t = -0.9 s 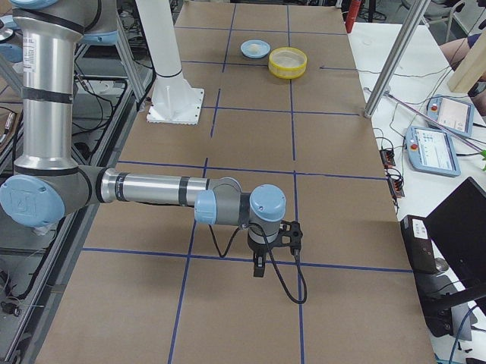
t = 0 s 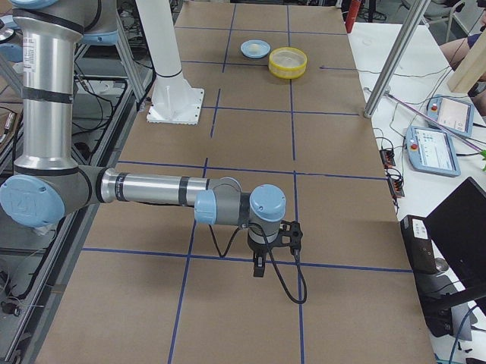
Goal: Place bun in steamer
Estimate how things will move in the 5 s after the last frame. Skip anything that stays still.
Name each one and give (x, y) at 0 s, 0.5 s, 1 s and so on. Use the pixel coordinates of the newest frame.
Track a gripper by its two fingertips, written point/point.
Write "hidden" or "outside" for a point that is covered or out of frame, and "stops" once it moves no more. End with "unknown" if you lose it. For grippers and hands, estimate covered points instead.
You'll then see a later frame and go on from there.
white bun: (254, 48) (254, 48) (254, 48) (254, 48) (254, 48) (254, 48) (254, 48) (255, 47) (261, 48) (272, 49) (284, 50)
right gripper: outside outside (268, 27)/(268, 24) (264, 37)/(264, 33) (257, 47)/(257, 43) (254, 50)/(255, 47) (254, 51)/(254, 48) (254, 50)/(255, 47) (260, 50)/(261, 47) (272, 51)/(272, 48) (284, 53)/(284, 49)

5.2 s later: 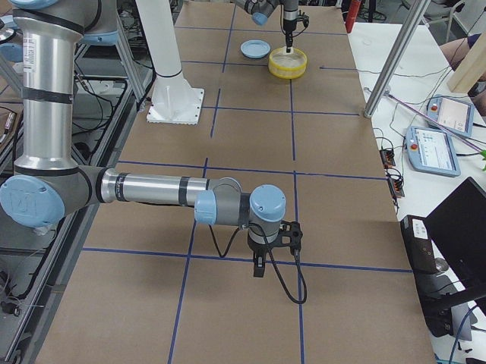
white bun: (289, 51) (285, 57) stops
right gripper: (289, 53)/(289, 50) (285, 59)/(286, 56) (284, 62)/(285, 59) (285, 63)/(285, 58) (291, 30)/(291, 26) outside outside outside outside outside outside

